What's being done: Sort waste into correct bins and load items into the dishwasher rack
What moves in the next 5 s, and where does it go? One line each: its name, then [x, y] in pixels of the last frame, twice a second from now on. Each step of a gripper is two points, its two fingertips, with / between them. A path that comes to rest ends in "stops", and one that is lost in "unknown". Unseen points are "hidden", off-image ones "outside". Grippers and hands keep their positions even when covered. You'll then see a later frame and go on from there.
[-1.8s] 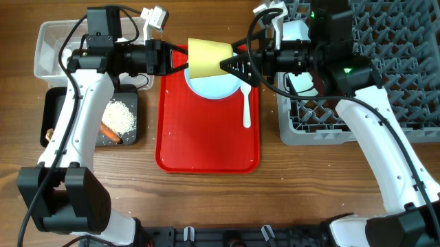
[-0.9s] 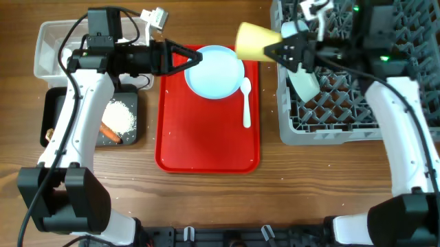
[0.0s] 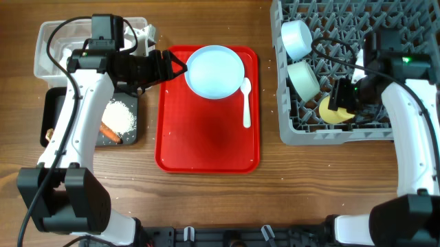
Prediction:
yellow cup: [336, 110] [329, 119] stops
light blue plate: [214, 72] [214, 72] [214, 72] [221, 66] [255, 33] [318, 29] [348, 36] [340, 39] [333, 41] [338, 39] [340, 38]
robot's left gripper: [169, 74]/[186, 68] [169, 75]/[186, 69] [161, 81]/[190, 76] [141, 83]/[171, 74] stops
robot's right gripper: [331, 105]/[355, 111] [321, 100]/[355, 108] [253, 36]/[282, 40] [228, 61]/[245, 67] [237, 65]/[238, 66] [400, 20]/[401, 21] [375, 10]/[376, 10] [372, 8]/[372, 7] [354, 14]/outside [248, 49]/[285, 42] [220, 97]/[243, 98]

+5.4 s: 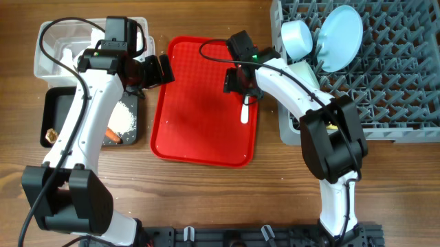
white plastic spoon: [245, 98] [241, 97] [236, 95] hidden hidden [336, 97] stops
robot's right gripper: [230, 87]/[250, 91] [238, 91]/[240, 91] [241, 79]/[242, 79] [348, 58]/[350, 58] [337, 74]/[349, 73] [325, 78]/[340, 76] [311, 54]/[333, 82] [332, 68]/[363, 86] [307, 128]/[334, 135] [313, 126]/[344, 127] [313, 126]/[344, 127]

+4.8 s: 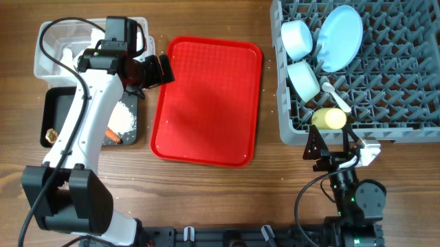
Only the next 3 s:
robot's left gripper: [140, 84]/[172, 74] [142, 64]/[176, 59] [131, 125]/[165, 126] [117, 131]/[151, 130] stops

